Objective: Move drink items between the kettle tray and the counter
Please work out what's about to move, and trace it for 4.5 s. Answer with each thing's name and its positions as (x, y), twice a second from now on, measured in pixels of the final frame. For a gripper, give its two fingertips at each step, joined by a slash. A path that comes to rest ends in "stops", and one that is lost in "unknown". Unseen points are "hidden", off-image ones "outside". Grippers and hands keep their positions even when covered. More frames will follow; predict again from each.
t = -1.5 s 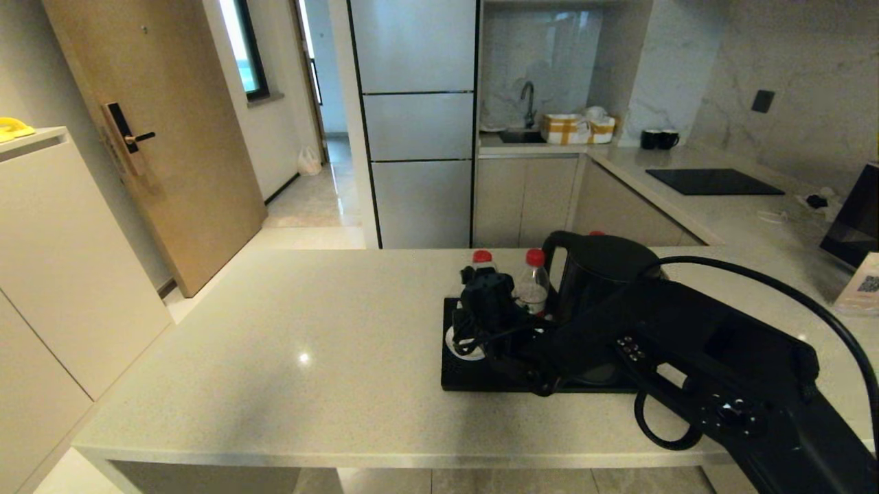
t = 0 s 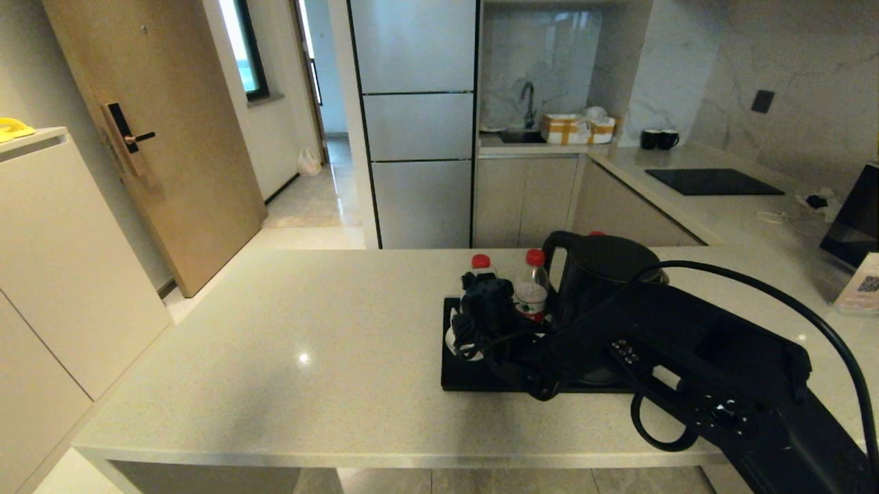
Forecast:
robot's right gripper: (454, 316)/(496, 310) (450, 328)/(499, 319) (469, 334)/(528, 324) (588, 269)/(626, 268) outside outside outside outside stops

